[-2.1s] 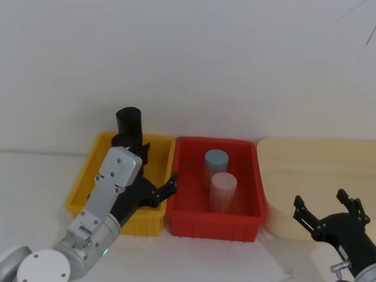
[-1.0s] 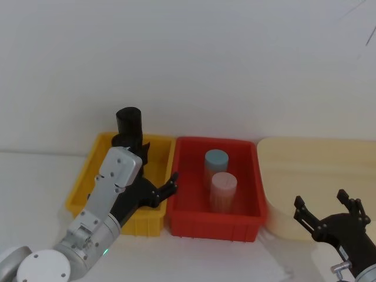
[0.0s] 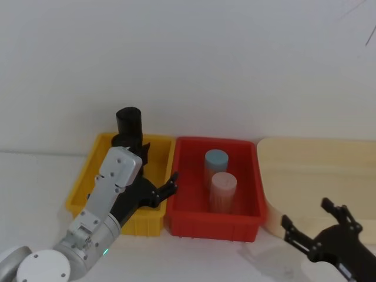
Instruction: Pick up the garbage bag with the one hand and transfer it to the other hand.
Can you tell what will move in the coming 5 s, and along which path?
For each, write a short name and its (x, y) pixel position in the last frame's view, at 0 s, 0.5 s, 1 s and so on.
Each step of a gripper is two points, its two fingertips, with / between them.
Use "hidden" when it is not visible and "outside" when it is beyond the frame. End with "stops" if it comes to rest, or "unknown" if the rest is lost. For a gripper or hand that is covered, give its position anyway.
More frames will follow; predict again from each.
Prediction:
toothpick jar with pink lid: (223, 193) (223, 193) (223, 193) (223, 193) (223, 193) (223, 193) (223, 192) (224, 190) (243, 157) (271, 160) (299, 163)
robot's right gripper: (282, 219)/(321, 201) (251, 213)/(285, 191) (237, 207)/(268, 185) (226, 201)/(254, 176) (219, 196)/(244, 172) (213, 197)/(238, 172) (212, 195)/(230, 175) (213, 191)/(230, 173) (232, 157)/(251, 139) (279, 126)/(301, 109) (312, 144)/(334, 128)

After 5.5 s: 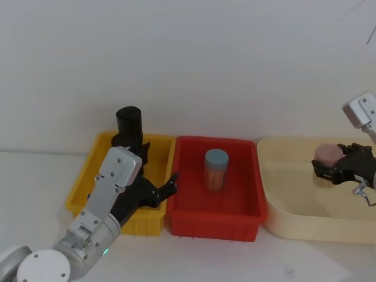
black garbage bag roll: (128, 170) (128, 170) (128, 170) (128, 170) (128, 170) (128, 170) (128, 170) (129, 170) (131, 169) (134, 166) (137, 148)
toothpick jar with pink lid: (327, 166) (328, 179) (330, 192) stops
robot's left gripper: (143, 150)/(177, 172) (143, 150)/(177, 172) (151, 151)/(185, 174) (159, 162)/(192, 188) (133, 164)/(168, 188) (107, 158)/(144, 178) (106, 150)/(141, 169) (117, 146)/(149, 163) (129, 145)/(154, 159) (136, 147)/(150, 156) (141, 128)/(154, 136)
robot's right gripper: (314, 163)/(336, 148) (309, 170)/(339, 150) stops

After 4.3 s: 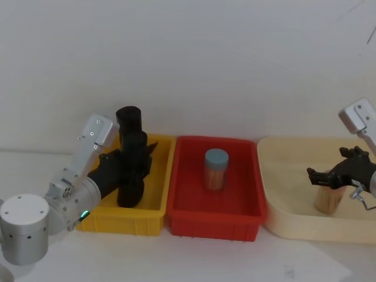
black garbage bag roll: (133, 169) (136, 162) (145, 131) (178, 115) (215, 109) (240, 111) (247, 112) (249, 113) stops
robot's left gripper: (134, 147)/(151, 156) (139, 141)/(152, 148) (146, 102)/(159, 109) (177, 87)/(190, 95) (226, 88)/(237, 97) (250, 92)/(261, 101) (257, 94)/(268, 103) (259, 94)/(270, 103) stops
robot's right gripper: (309, 172)/(339, 151) (309, 172)/(339, 151) (309, 172)/(339, 151) (309, 172)/(339, 151) (309, 172)/(339, 151) (309, 172)/(339, 151) (297, 165)/(326, 145) (269, 167)/(294, 145) (252, 162)/(275, 143) (244, 154)/(267, 135) (231, 146)/(253, 126)

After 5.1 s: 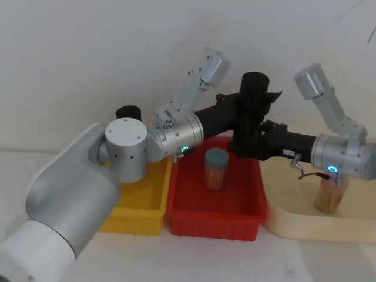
black garbage bag roll: (250, 113) (249, 113) (248, 113) (259, 115) (274, 118) (288, 120) (309, 141) (301, 168) (295, 179) stops
robot's left gripper: (260, 94)/(271, 103) (260, 94)/(271, 103) (260, 94)/(271, 103) (258, 91)/(275, 106) (252, 87)/(279, 111) stops
robot's right gripper: (228, 145)/(250, 125) (217, 142)/(237, 123) (217, 138)/(230, 125) (223, 139)/(234, 128) (238, 142)/(250, 133) (266, 141)/(280, 133) (297, 146)/(313, 137) (305, 157)/(333, 139) (310, 159)/(338, 140) (311, 159)/(339, 141) (306, 164)/(335, 147)

